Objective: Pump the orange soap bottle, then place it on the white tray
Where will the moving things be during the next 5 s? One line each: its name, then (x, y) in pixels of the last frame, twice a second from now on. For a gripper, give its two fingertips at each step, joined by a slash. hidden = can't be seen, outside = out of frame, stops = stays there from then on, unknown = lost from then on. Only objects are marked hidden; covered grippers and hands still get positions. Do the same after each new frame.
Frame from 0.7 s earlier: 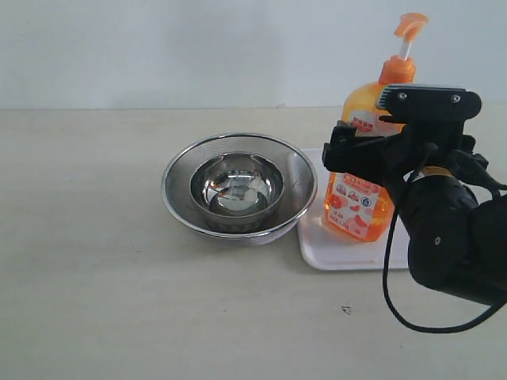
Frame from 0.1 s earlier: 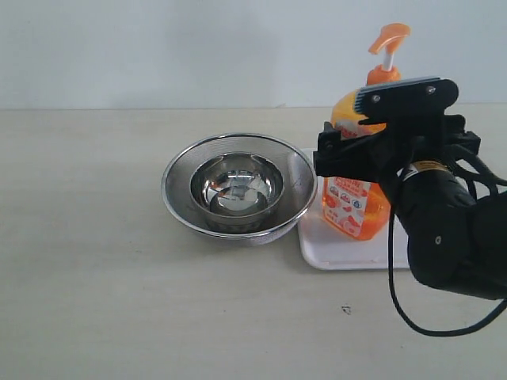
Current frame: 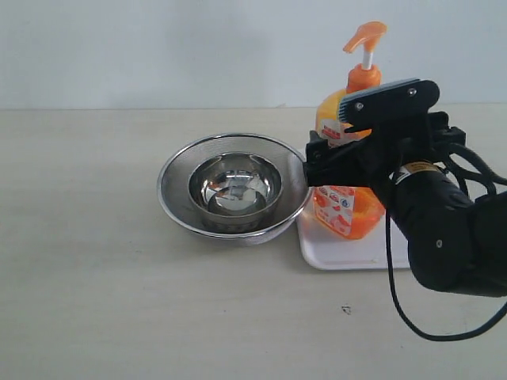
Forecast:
orange soap pump bottle: (356, 146) (362, 143) (368, 139) (374, 135) (374, 133) (362, 131) stops
white tray: (367, 209) (367, 209) (367, 209) (367, 209) (364, 208) (356, 206) stops
robot's right gripper: (312, 139)/(390, 117) (335, 144)/(397, 127) (354, 128)/(413, 125) (354, 121)/(412, 122) (353, 120)/(409, 123) (326, 126)/(405, 127) (333, 119)/(416, 117) (312, 142)/(393, 136) (314, 145)/(399, 138) (310, 242)/(372, 236) (255, 348)/(256, 347)

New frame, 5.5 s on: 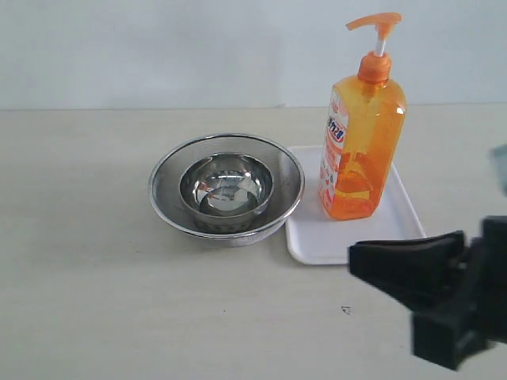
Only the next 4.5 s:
robot's right gripper: (344, 261)/(344, 261) outside outside outside outside outside stops

